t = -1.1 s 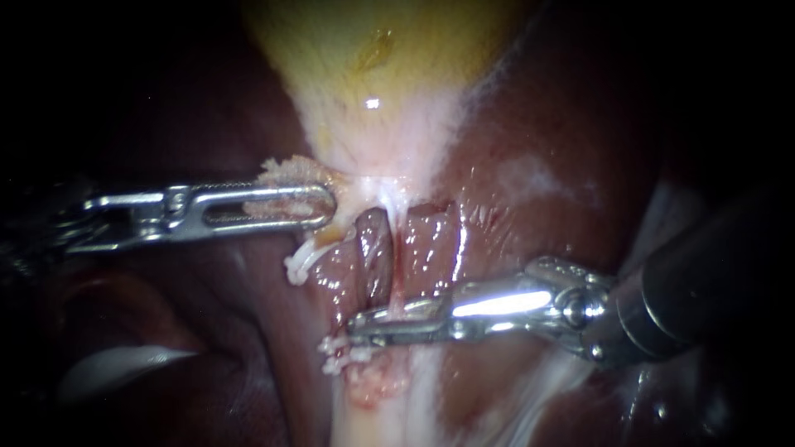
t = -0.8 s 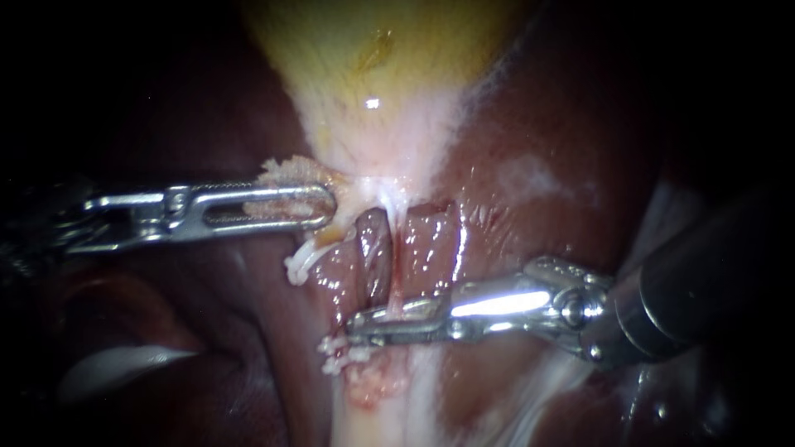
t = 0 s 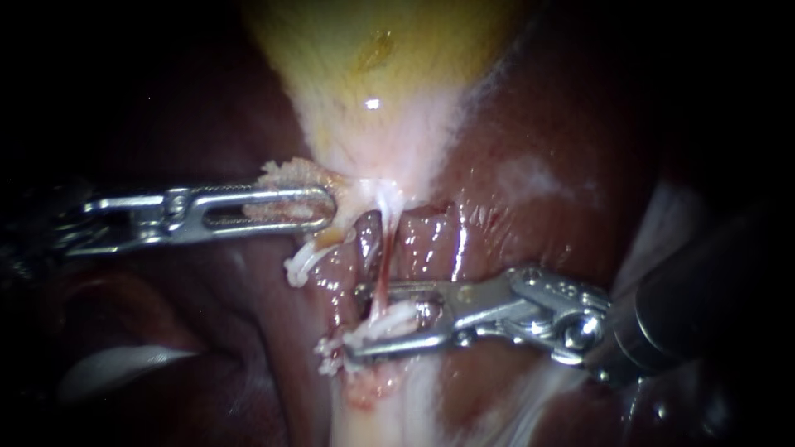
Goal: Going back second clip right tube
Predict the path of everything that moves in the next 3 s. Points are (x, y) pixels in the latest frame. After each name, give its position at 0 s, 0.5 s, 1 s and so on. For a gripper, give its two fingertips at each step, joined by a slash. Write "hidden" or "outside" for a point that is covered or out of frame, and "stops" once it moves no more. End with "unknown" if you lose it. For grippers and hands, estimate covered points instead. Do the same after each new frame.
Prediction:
white surgical clip: (380, 323) (385, 314) (395, 300) (395, 300) (395, 300) (399, 299) (404, 298)
left gripper: (330, 200)/(334, 210) (332, 200)/(335, 210) (332, 201)/(335, 211) (332, 202)/(336, 212) (333, 202)/(337, 212) (356, 207)/(359, 217) (379, 202)/(383, 214)
right gripper: (356, 292)/(340, 351) (355, 302)/(349, 370) (373, 266)/(371, 325) (431, 241)/(432, 311) (489, 216)/(492, 297) stops

